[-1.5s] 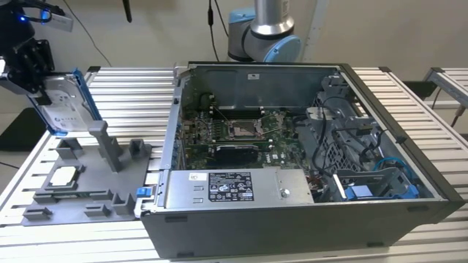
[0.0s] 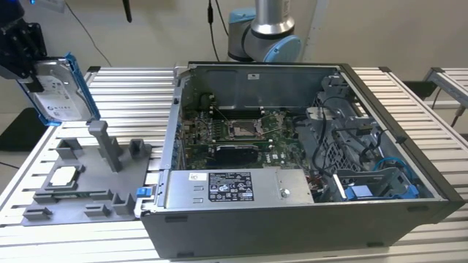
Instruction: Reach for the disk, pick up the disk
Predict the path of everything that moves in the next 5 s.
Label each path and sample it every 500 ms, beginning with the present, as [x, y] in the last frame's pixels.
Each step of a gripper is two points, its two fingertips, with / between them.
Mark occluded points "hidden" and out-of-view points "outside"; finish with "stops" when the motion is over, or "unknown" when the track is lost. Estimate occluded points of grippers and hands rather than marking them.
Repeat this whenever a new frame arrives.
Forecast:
hard disk in blue caddy: [59, 91] [55, 84] [51, 77] [47, 70] [43, 62] [39, 54] [35, 45] [30, 37] [28, 33] [26, 30] [24, 26]
gripper: [49, 98]/[49, 98] [46, 92]/[46, 92] [41, 86]/[41, 86] [36, 77]/[36, 77] [31, 69]/[31, 69] [25, 60]/[25, 60] [21, 53]/[21, 53] [16, 44]/[16, 44] [11, 37]/[11, 37] [7, 31]/[7, 31] [6, 30]/[6, 30]

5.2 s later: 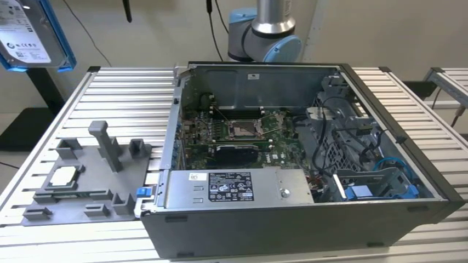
hard disk in blue caddy: [23, 25] [27, 25] [31, 25] [35, 25] [40, 25] [49, 25] [59, 25] [68, 25] [80, 25] [91, 25] [103, 25]
gripper: [6, 30]/[6, 30] [6, 30]/[6, 30] [8, 30]/[8, 30] [14, 30]/[14, 30] [23, 29]/[23, 29] [32, 29]/[32, 29] [42, 29]/[42, 29] [53, 29]/[53, 29] [65, 29]/[65, 29] [77, 29]/[77, 29] [90, 28]/[90, 28]

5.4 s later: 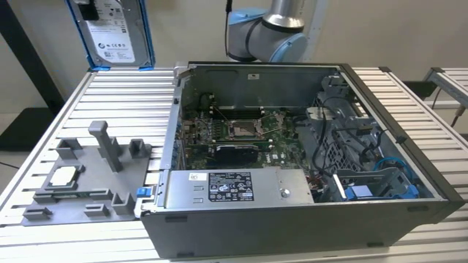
hard disk in blue caddy: [113, 26] [126, 26] [140, 26] [153, 26] [168, 26] [186, 26] [201, 26] [215, 26] [228, 26] [240, 26] [252, 26]
gripper: [100, 28]/[100, 28] [114, 28]/[114, 28] [127, 28]/[127, 28] [141, 28]/[141, 28] [155, 27]/[155, 27] [175, 27]/[175, 27] [189, 27]/[189, 27] [204, 27]/[204, 27] [217, 27]/[217, 27] [229, 26]/[229, 26] [241, 26]/[241, 26]

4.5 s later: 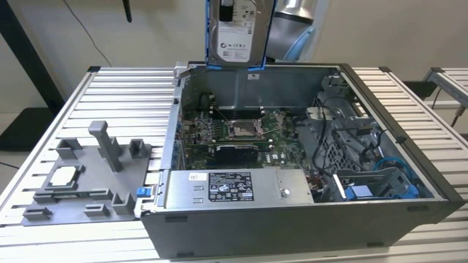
hard disk in blue caddy: [240, 26] [252, 26] [265, 26] [278, 26] [290, 26] [301, 26] [311, 26] [320, 26] [323, 26] [326, 27] [328, 27]
gripper: [229, 26]/[229, 26] [241, 26]/[241, 26] [254, 26]/[254, 26] [266, 26]/[266, 26] [278, 26]/[278, 26] [288, 25]/[288, 25] [298, 25]/[298, 25] [308, 25]/[308, 25] [315, 25]/[315, 25] [319, 25]/[319, 25] [319, 25]/[319, 25]

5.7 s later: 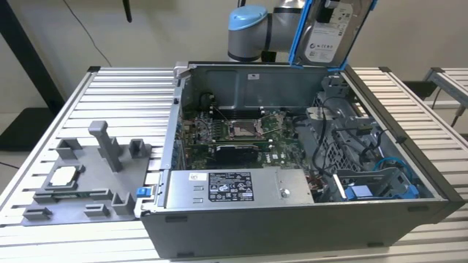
hard disk in blue caddy: [332, 27] [331, 28] [330, 29] [330, 31] [330, 32] [331, 34] [332, 34] [334, 36] [337, 39] [340, 41] [345, 45]
gripper: [319, 25]/[319, 25] [318, 26]/[318, 26] [317, 27]/[317, 27] [316, 29]/[316, 29] [316, 32]/[316, 32] [316, 32]/[316, 32] [316, 32]/[316, 32] [317, 32]/[317, 32] [318, 35]/[318, 35] [323, 40]/[323, 40] [328, 47]/[328, 47]

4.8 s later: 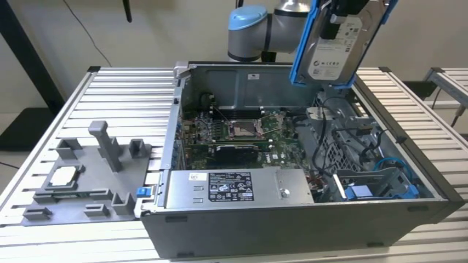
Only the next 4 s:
hard disk in blue caddy: [342, 43] [348, 49] [355, 54] [361, 60] [367, 66] [374, 72] [385, 83] [392, 91] [399, 99]
gripper: [326, 44]/[326, 44] [331, 50]/[331, 50] [335, 56]/[335, 56] [340, 62]/[340, 62] [346, 68]/[346, 68] [352, 76]/[352, 76] [359, 85]/[359, 85] [367, 94]/[367, 94] [374, 103]/[374, 103]

